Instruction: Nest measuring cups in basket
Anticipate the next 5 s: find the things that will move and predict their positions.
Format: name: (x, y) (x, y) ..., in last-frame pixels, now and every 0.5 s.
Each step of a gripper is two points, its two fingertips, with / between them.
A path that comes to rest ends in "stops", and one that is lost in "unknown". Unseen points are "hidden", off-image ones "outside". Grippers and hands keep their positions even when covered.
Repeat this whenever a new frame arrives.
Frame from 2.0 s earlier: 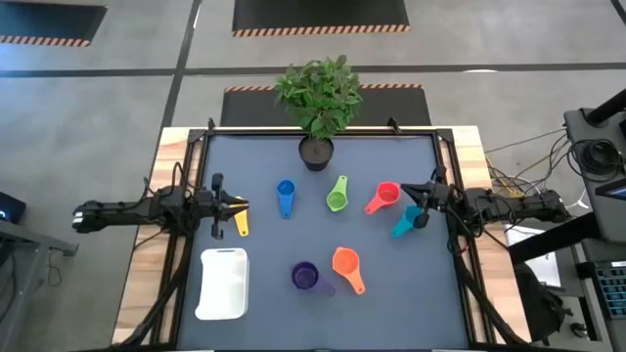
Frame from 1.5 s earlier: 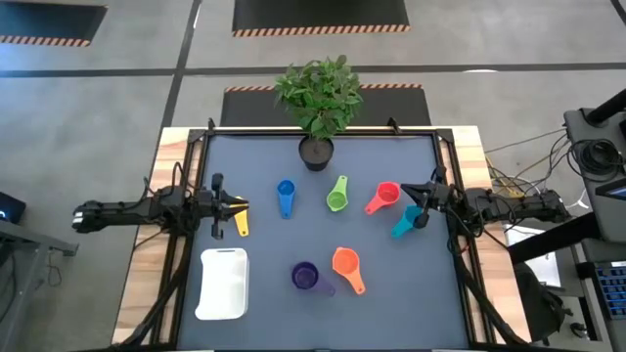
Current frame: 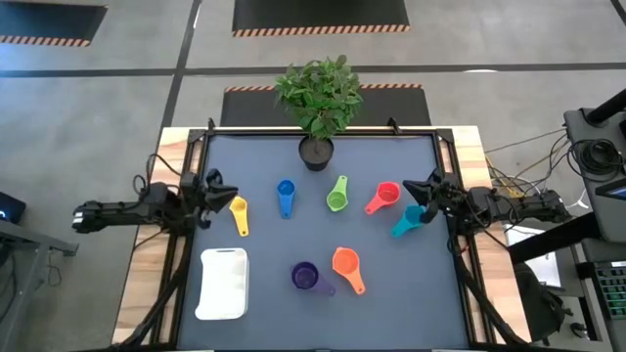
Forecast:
robot's left gripper: (238, 190)/(237, 192) (230, 182)/(229, 185) (251, 184)/(250, 186) (292, 228)/(293, 230) (313, 247)/(314, 249) (330, 257)/(331, 259) (335, 256)/(338, 263) (337, 250)/(341, 265) (335, 249)/(339, 261) stops

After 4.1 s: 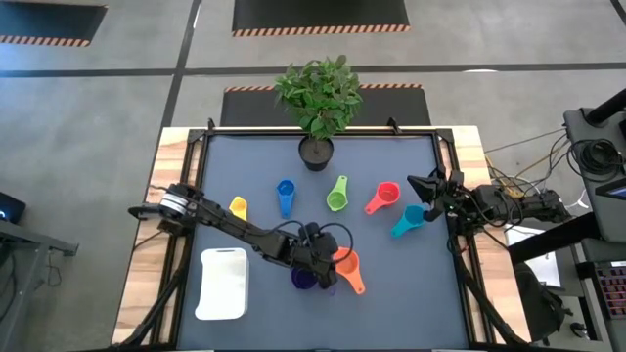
orange measuring cup: (348, 269) (348, 269) (345, 271) (342, 273) (342, 273) (337, 271) (320, 272) (304, 274) stops
robot's left gripper: (335, 247)/(339, 259) (334, 248)/(339, 258) (335, 250)/(339, 259) (337, 254)/(337, 255) (338, 254)/(338, 254) (341, 248)/(341, 248) (311, 239)/(311, 239) (287, 256)/(287, 256) (288, 264)/(288, 264) (287, 263)/(290, 265) (276, 264)/(279, 266)

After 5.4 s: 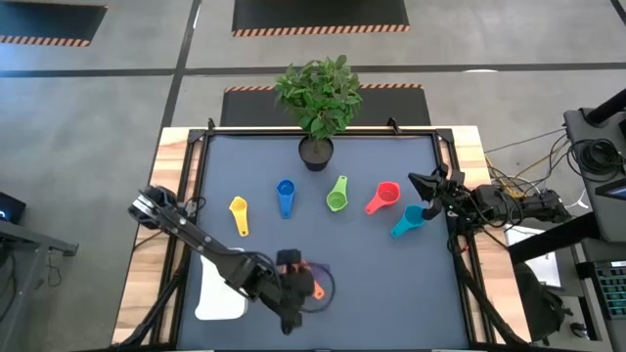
robot's left gripper: (311, 289)/(311, 292) (313, 295)/(313, 295) (315, 300)/(315, 300) (310, 305)/(310, 305) (313, 299)/(313, 299) (319, 291)/(319, 291) (319, 289)/(319, 289) (316, 295)/(316, 295) (318, 293)/(318, 293) (320, 285)/(320, 285) (321, 281)/(321, 281)

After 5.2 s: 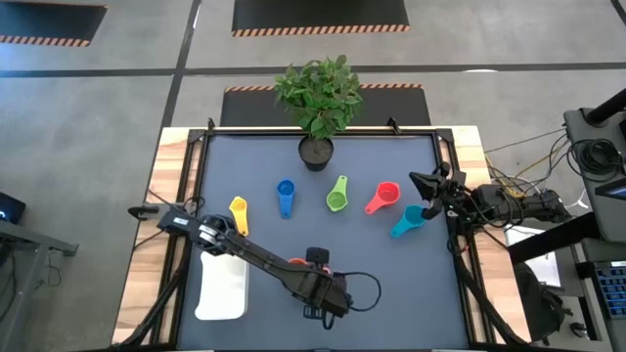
robot's left gripper: (320, 279)/(320, 279) (320, 278)/(320, 278) (320, 277)/(320, 277) (327, 280)/(327, 280) (308, 256)/(308, 256) (278, 220)/(278, 220) (260, 206)/(260, 206) stops
robot's right gripper: (408, 175)/(408, 175) (408, 175)/(408, 175) (408, 175)/(408, 175) (408, 176)/(408, 176) (403, 187)/(403, 187) (390, 191)/(390, 191) (370, 194)/(370, 194) (389, 188)/(389, 188) (382, 184)/(384, 184) (370, 187)/(381, 185) (374, 189)/(380, 187)

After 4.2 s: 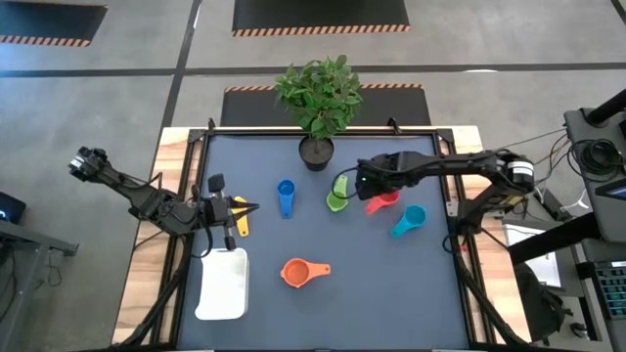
red measuring cup: (383, 197) (386, 197) (388, 197) (382, 208) (369, 225) (349, 238) (327, 246) (315, 254) (306, 264) (305, 266) (304, 270)
robot's right gripper: (374, 186)/(381, 184) (372, 189)/(382, 186) (377, 189)/(378, 188) (370, 188)/(370, 188) (353, 210)/(353, 210) (333, 247)/(333, 247) (316, 255)/(316, 254) (309, 266)/(309, 266) (302, 278)/(302, 278) stops

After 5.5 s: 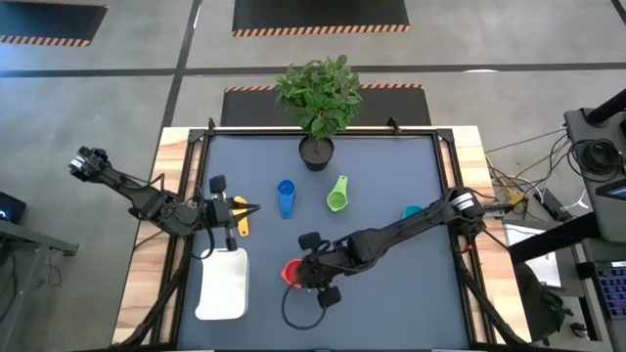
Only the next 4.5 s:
robot's right gripper: (302, 277)/(301, 272) (315, 260)/(315, 260) (331, 240)/(331, 240) (363, 223)/(363, 223) (374, 211)/(374, 211) (391, 205)/(399, 203) (397, 207)/(407, 206) (400, 214)/(410, 212) (402, 214)/(410, 213) (403, 216)/(404, 215)

